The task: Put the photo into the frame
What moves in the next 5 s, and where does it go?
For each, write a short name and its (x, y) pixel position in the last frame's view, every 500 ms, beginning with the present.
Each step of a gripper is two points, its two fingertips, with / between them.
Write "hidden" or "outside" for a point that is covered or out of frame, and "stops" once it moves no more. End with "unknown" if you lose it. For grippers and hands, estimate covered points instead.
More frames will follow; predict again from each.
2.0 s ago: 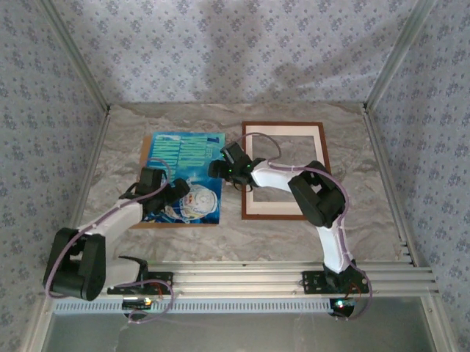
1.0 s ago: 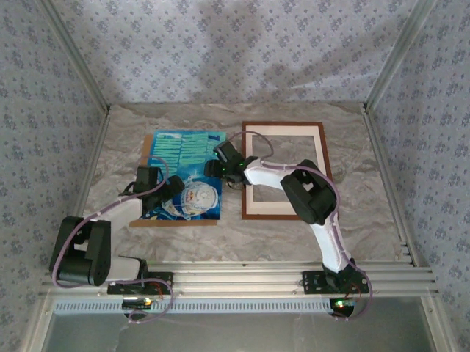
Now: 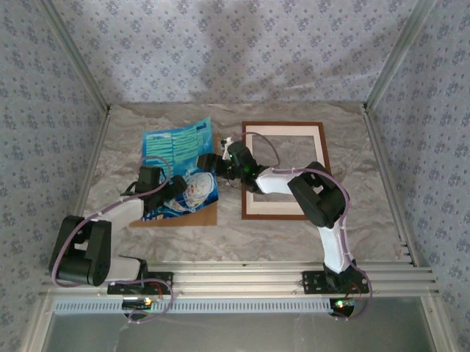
blue printed photo with white back: (180, 169) (182, 169) (209, 161) (233, 162) (232, 162) (233, 160) (234, 159) (231, 159) (228, 156) (227, 153) (227, 157)
robot's left gripper: (163, 198)/(182, 185) (166, 197)/(185, 185) (168, 186)/(190, 177) (198, 178)/(222, 183) (243, 185)/(261, 204) (250, 183)/(258, 192) (257, 191)/(257, 191) (256, 190)/(256, 190) (247, 170)/(247, 170) (248, 165)/(248, 165) (251, 175)/(251, 175)
robot's right gripper: (198, 161)/(210, 166) (210, 168)/(211, 169) (233, 155)/(233, 155) (259, 157)/(259, 157) (263, 160)/(263, 161) (263, 160)/(263, 160) (261, 154)/(261, 154) (261, 144)/(268, 151) (291, 137)/(299, 146) (271, 143)/(281, 153) (261, 139)/(270, 150)

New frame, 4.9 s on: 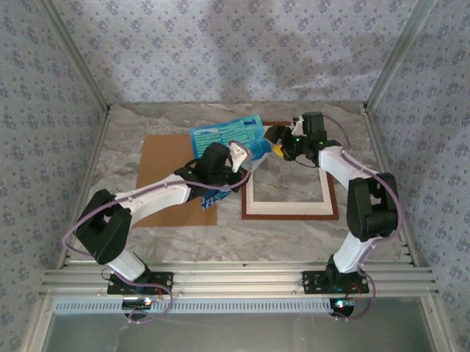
blue printed photo with white back: (228, 156) (226, 161) (224, 165) (223, 167) (223, 169) (226, 166) (242, 136) (273, 87) (247, 123) (234, 147) (244, 151)
robot's left gripper: (250, 174)/(250, 174) (251, 176)/(251, 177) (254, 183)/(254, 183) (249, 186)/(260, 196) (251, 186)/(259, 194) (255, 191)/(255, 191) (252, 147)/(252, 147) (231, 106)/(231, 106) (217, 150)/(217, 150) (215, 171)/(215, 170) (216, 176)/(217, 173)
robot's right gripper: (264, 137)/(273, 148) (266, 154)/(276, 166) (262, 157)/(270, 167) (264, 161)/(264, 161) (263, 163)/(263, 164) (261, 159)/(265, 165) (309, 125)/(315, 136) (307, 145)/(315, 156) (282, 158)/(292, 169) (264, 170)/(275, 182) (263, 168)/(264, 170)

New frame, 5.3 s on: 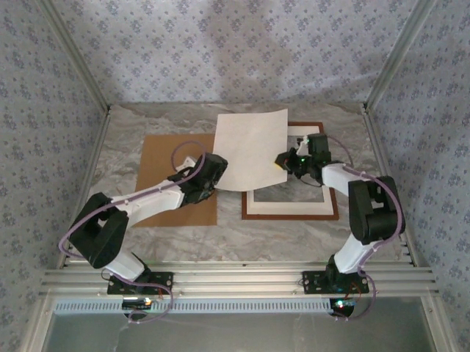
blue printed photo with white back: (250, 152) (262, 156) (273, 161) (285, 166) (283, 166) (282, 166) (284, 167) stops
robot's left gripper: (208, 185)/(220, 164) (189, 183)/(207, 166) (188, 176)/(207, 162) (190, 176)/(209, 163) (191, 177)/(210, 164) (192, 177)/(210, 164) (192, 177)/(210, 164) (191, 177)/(210, 164) (184, 176)/(202, 162) (138, 186)/(155, 168) (121, 198)/(138, 180)
robot's right gripper: (274, 162)/(274, 162) (298, 171)/(298, 171) (309, 176)/(309, 177) (312, 173)/(313, 174) (306, 172)/(306, 172) (303, 174)/(304, 174) (301, 174)/(306, 176) (303, 175)/(326, 183) (313, 173)/(339, 179) (249, 172)/(275, 172) (210, 176)/(233, 177)

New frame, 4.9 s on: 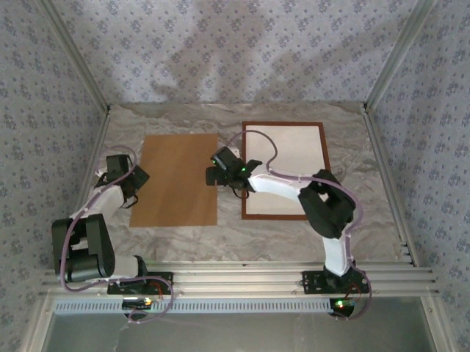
brown backing board: (177, 179) (177, 179) (177, 179) (181, 178) (187, 177) (196, 176) (204, 175) (211, 175) (215, 175) stops
robot's left gripper: (122, 196)/(139, 177) (125, 202)/(142, 184) (131, 200)/(147, 182) (138, 199)/(154, 181) (144, 198)/(159, 181) (153, 196)/(169, 180) (162, 194)/(180, 179) (169, 194)/(186, 179) (173, 195)/(189, 181) stops
robot's right gripper: (213, 176)/(236, 176) (204, 175)/(226, 177) (198, 172)/(218, 173) (198, 170)/(218, 172) (204, 170)/(224, 173) (212, 166)/(232, 170) (221, 165)/(242, 169) (229, 167)/(251, 172) (242, 169)/(263, 173) (236, 169)/(255, 173) (236, 167)/(252, 171)

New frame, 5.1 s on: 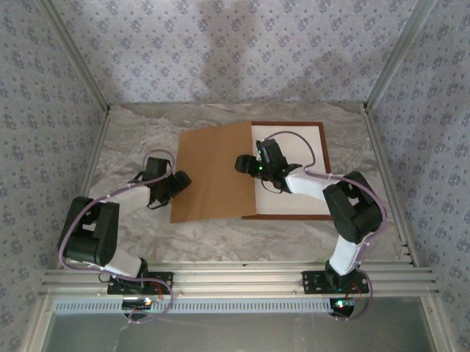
blue printed photo with white back: (286, 169) (286, 169) (286, 169) (286, 169) (276, 171) (265, 173) (252, 176) (247, 177) stops
brown backing board: (215, 172) (211, 166) (239, 154) (332, 116) (330, 119) (329, 123) (315, 126) (284, 140) (254, 159) (247, 164) (246, 166)
wooden picture frame: (286, 169) (286, 169) (286, 169) (286, 169) (276, 171) (266, 173) (253, 176) (248, 177) stops
robot's left gripper: (174, 195)/(188, 183) (173, 195)/(188, 182) (180, 179)/(198, 168) (219, 170)/(239, 167) (233, 176)/(248, 176) (233, 178)/(241, 177) (201, 184)/(207, 183) (177, 176)/(194, 167) (176, 187)/(193, 173) (186, 187)/(202, 172) (191, 188)/(206, 175)
robot's right gripper: (237, 164)/(250, 168) (235, 161)/(238, 162) (263, 145)/(264, 145) (348, 126)/(349, 126) (356, 133)/(356, 133) (355, 131)/(355, 131) (338, 132)/(339, 132) (300, 143)/(300, 144) (274, 160)/(274, 161) (272, 163)/(273, 163) (274, 166)/(274, 166)

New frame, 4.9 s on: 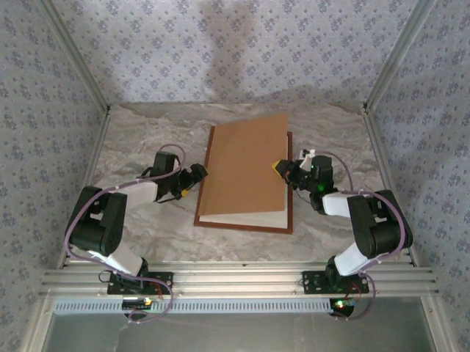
brown backing board: (246, 165) (248, 168) (248, 171) (247, 172) (243, 172) (239, 173) (242, 174) (245, 175) (249, 175) stops
robot's left gripper: (191, 189)/(206, 175) (191, 188)/(207, 175) (191, 188)/(207, 175) (192, 188)/(208, 175) (192, 188)/(208, 175) (193, 188)/(209, 175) (194, 188)/(210, 175) (198, 187)/(214, 174) (203, 187)/(218, 174) stops
robot's right gripper: (273, 165)/(273, 165) (275, 167)/(275, 168) (275, 171)/(275, 171) (274, 171)/(274, 172) (270, 172)/(270, 173) (267, 175)/(267, 175) (268, 178)/(270, 180) (271, 176)/(275, 182) (275, 176)/(285, 183) (278, 181)/(290, 187) (279, 178)/(294, 183)

